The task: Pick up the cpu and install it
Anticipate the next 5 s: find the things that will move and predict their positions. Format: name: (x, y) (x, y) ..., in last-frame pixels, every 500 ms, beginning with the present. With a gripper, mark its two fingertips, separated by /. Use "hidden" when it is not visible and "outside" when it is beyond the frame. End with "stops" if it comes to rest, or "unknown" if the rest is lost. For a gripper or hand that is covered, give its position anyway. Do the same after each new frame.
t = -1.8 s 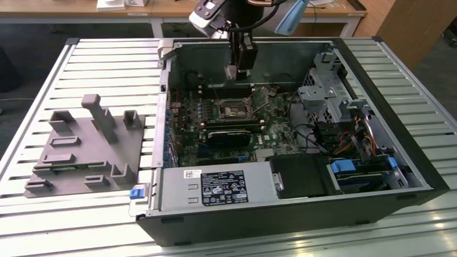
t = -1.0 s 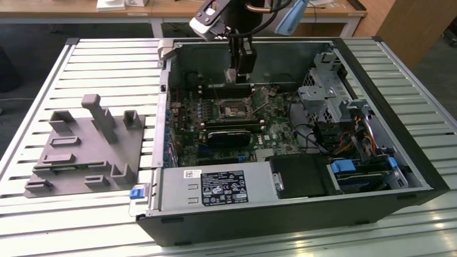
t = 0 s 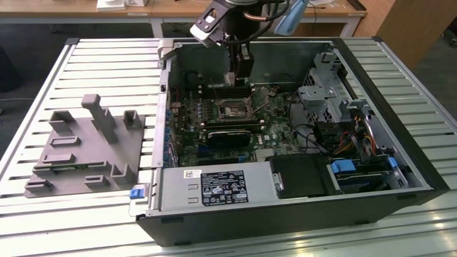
cpu with grey holder: (236, 79) (236, 82) (236, 84) (236, 86) (236, 89) (236, 91) (236, 93) (235, 95) (235, 96) stops
gripper: (239, 89)/(235, 77) (238, 91)/(235, 78) (238, 93)/(235, 81) (238, 95)/(235, 83) (238, 98)/(235, 86) (238, 100)/(235, 88) (238, 102)/(234, 90) (237, 104)/(234, 92) (237, 105)/(234, 93) stops

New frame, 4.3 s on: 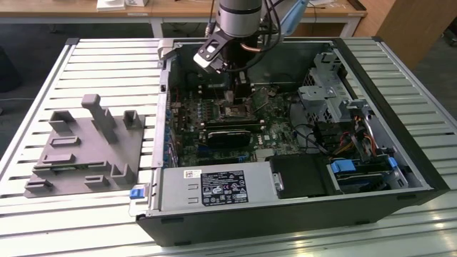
cpu with grey holder: (235, 97) (235, 98) (235, 100) (235, 101) (235, 102) (235, 103) (235, 104) stops
gripper: (237, 106)/(234, 94) (237, 107)/(234, 95) (237, 109)/(234, 97) (237, 110)/(234, 98) (236, 111)/(234, 99) (236, 112)/(234, 100) (236, 113)/(234, 101) (236, 114)/(233, 102) stops

